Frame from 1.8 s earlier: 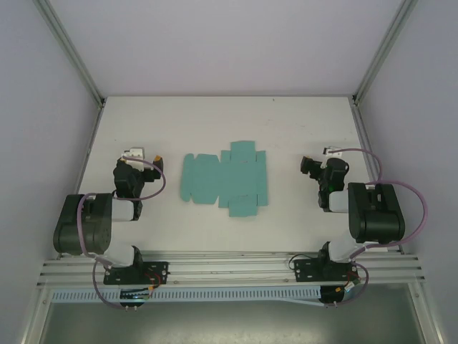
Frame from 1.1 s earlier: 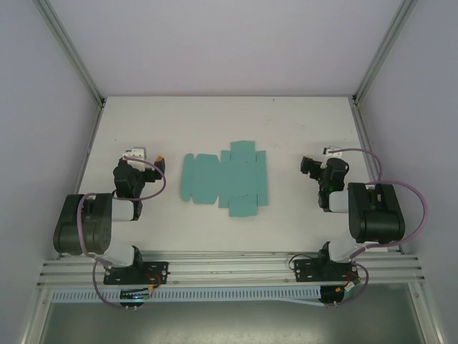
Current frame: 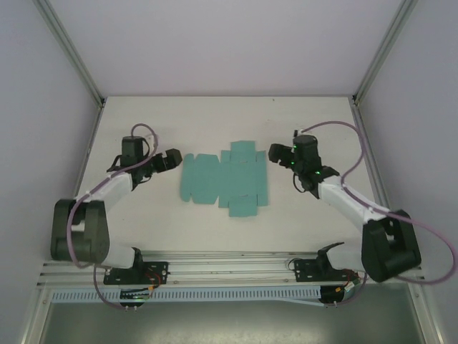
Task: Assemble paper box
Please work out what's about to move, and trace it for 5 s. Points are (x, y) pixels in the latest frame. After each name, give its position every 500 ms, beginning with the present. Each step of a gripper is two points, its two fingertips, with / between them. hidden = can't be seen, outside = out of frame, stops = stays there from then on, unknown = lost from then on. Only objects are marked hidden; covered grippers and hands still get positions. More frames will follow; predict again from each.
teal paper box: (225, 178) (224, 178) (224, 176) (222, 160) (222, 148) (222, 144) (225, 155) (231, 175) (231, 185) (227, 184) (228, 182)
robot's left gripper: (161, 160)/(179, 154) (180, 172)/(193, 167) (193, 174)/(199, 171) (196, 156)/(196, 156) (192, 148)/(192, 148) (191, 148)/(191, 148) (165, 159)/(184, 154) (160, 160)/(180, 154) (175, 149)/(192, 145) (198, 147)/(211, 143) (200, 148)/(215, 144)
robot's right gripper: (275, 146)/(295, 150) (259, 167)/(265, 169) (259, 170)/(261, 170) (262, 162)/(271, 164) (265, 155)/(271, 155) (265, 155)/(265, 155) (261, 159)/(261, 159) (265, 162)/(265, 162) (245, 154)/(245, 154) (240, 154)/(240, 154) (240, 152)/(240, 152)

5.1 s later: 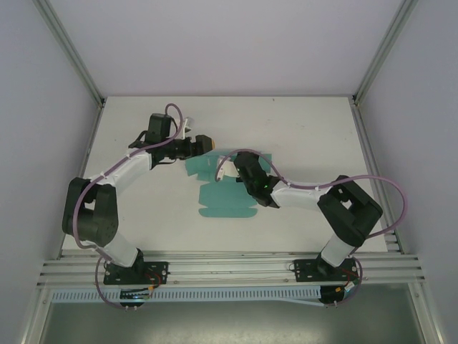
teal paper box: (228, 182) (226, 181) (223, 187) (223, 188) (225, 186) (223, 182) (220, 181) (219, 182) (219, 181) (227, 183) (231, 183)
robot's left gripper: (201, 149)/(215, 145) (210, 158)/(221, 152) (216, 156)/(223, 153) (219, 157)/(222, 155) (190, 156)/(206, 151) (172, 177)/(189, 168) (183, 171)/(198, 165) (203, 173)/(211, 170) (205, 169)/(210, 168) (184, 163)/(202, 161) (158, 158)/(177, 149)
robot's right gripper: (240, 152)/(240, 152) (241, 152)/(241, 152) (239, 158)/(239, 158) (239, 160)/(239, 160) (245, 159)/(245, 159) (249, 155)/(249, 155) (247, 157)/(247, 157) (244, 157)/(244, 157) (244, 157)/(244, 157) (251, 156)/(251, 156) (244, 156)/(244, 156)

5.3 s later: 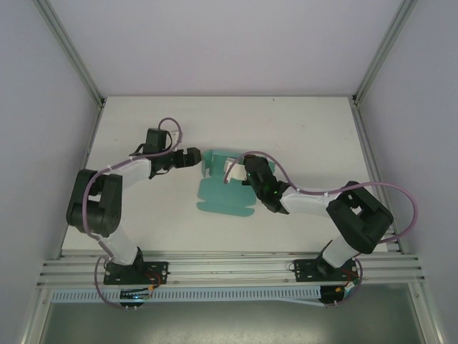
robot's left gripper: (182, 157)/(199, 154) (199, 165)/(210, 166) (201, 164)/(213, 166) (194, 162)/(209, 164) (201, 165)/(212, 169) (206, 163)/(217, 168) (207, 159)/(220, 164) (214, 154)/(221, 157) (219, 155)/(220, 155) (206, 159)/(222, 163) (206, 159)/(216, 162)

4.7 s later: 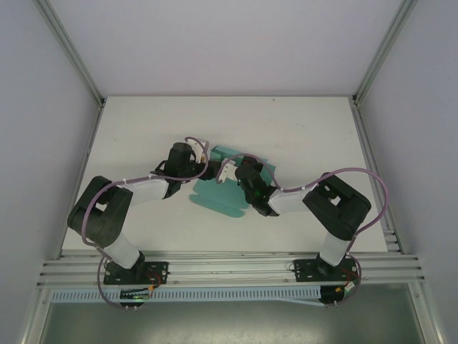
teal paper box: (231, 181) (229, 179) (226, 178) (224, 176) (224, 173) (223, 171) (223, 170) (221, 171) (221, 173) (221, 177) (222, 181)
robot's left gripper: (204, 157)/(219, 161) (210, 158)/(217, 160) (215, 156)/(215, 156) (211, 157)/(211, 157) (220, 156)/(220, 156) (218, 149)/(218, 149) (216, 151)/(216, 151) (210, 154)/(215, 154) (208, 154)/(215, 154) (210, 152)/(215, 153) (208, 153)/(209, 153)
robot's right gripper: (247, 156)/(247, 156) (246, 156)/(246, 156) (244, 156)/(244, 156) (259, 151)/(283, 135) (257, 165)/(269, 157) (254, 157)/(254, 157) (248, 161)/(249, 161) (246, 165)/(246, 164) (247, 166)/(248, 166) (247, 167)/(247, 166) (244, 167)/(255, 161)

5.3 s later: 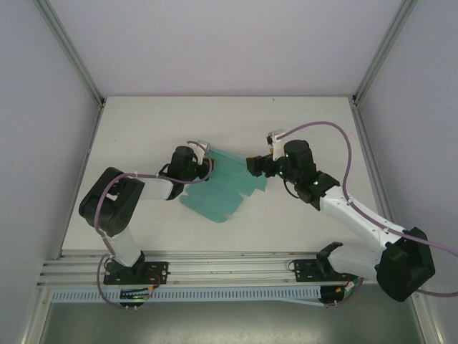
teal paper box: (223, 183) (225, 187) (226, 188) (224, 188) (222, 186) (219, 183) (218, 180) (218, 175) (218, 173) (217, 171) (216, 168)
robot's left gripper: (212, 158)/(212, 159) (214, 161)/(215, 162) (215, 162)/(217, 163) (213, 165)/(215, 166) (212, 165)/(212, 165) (205, 162)/(206, 162) (204, 158)/(205, 158) (203, 156)/(203, 156) (202, 156)/(202, 156) (199, 150)/(199, 150) (197, 150)/(198, 150)
robot's right gripper: (249, 156)/(270, 147) (231, 146)/(250, 140) (220, 152)/(236, 148) (217, 157)/(233, 152) (216, 156)/(233, 151) (242, 149)/(265, 142) (244, 169)/(266, 162) (234, 151)/(258, 149) (240, 153)/(266, 152) (262, 175)/(287, 174) (252, 163)/(276, 161)

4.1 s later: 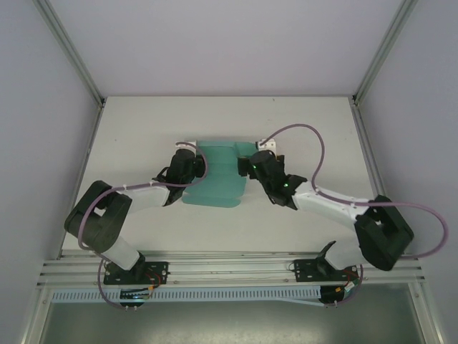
robot's left gripper: (200, 155)/(201, 155) (199, 151)/(200, 151) (196, 151)/(197, 151) (197, 150)/(198, 150) (200, 152)/(201, 152) (202, 152)/(203, 152) (197, 152)/(198, 152) (210, 154)/(211, 154) (208, 155)/(209, 155) (208, 155)/(209, 156) (209, 152)/(209, 152)
robot's right gripper: (245, 157)/(271, 155) (260, 174)/(284, 173) (250, 164)/(274, 160) (245, 162)/(270, 154) (257, 170)/(281, 162) (256, 164)/(280, 156) (245, 158)/(267, 149) (227, 151)/(246, 139) (252, 153)/(276, 143) (291, 150)/(315, 151) (249, 163)/(264, 154)

